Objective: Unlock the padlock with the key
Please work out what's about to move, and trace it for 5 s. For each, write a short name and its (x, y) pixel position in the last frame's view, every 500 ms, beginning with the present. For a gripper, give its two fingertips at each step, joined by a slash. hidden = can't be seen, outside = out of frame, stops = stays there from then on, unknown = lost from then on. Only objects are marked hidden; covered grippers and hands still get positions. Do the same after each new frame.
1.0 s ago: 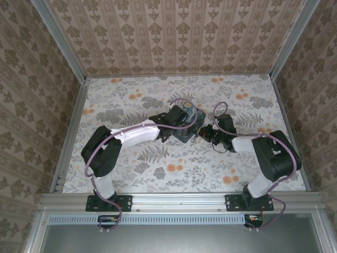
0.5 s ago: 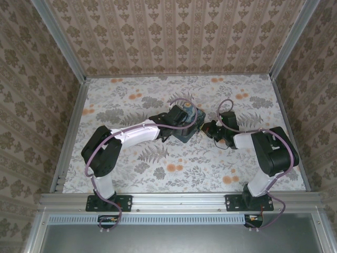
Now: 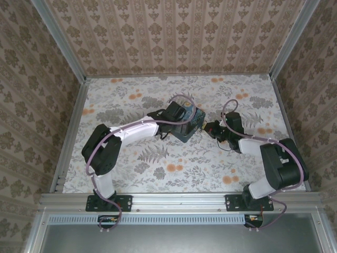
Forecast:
small blue padlock with key: (202, 128) (192, 146) (177, 162) (178, 163) (181, 160) stops
robot's left gripper: (166, 122)/(183, 126) (162, 120)/(179, 124) (151, 114)/(170, 116) (145, 124)/(164, 126) (145, 125)/(164, 126) (134, 120)/(154, 120) (111, 121)/(133, 121) (96, 122)/(118, 119) (94, 118)/(114, 115) (97, 123)/(116, 122) (102, 121)/(120, 120)
robot's right gripper: (204, 127)/(204, 128) (195, 144)/(196, 144) (178, 165)/(179, 165) (176, 162)/(177, 162) (185, 151)/(194, 155) (201, 133)/(214, 139) (218, 124)/(235, 130) (232, 111)/(251, 118) (242, 112)/(260, 120) (238, 117)/(257, 123) (232, 119)/(250, 122)

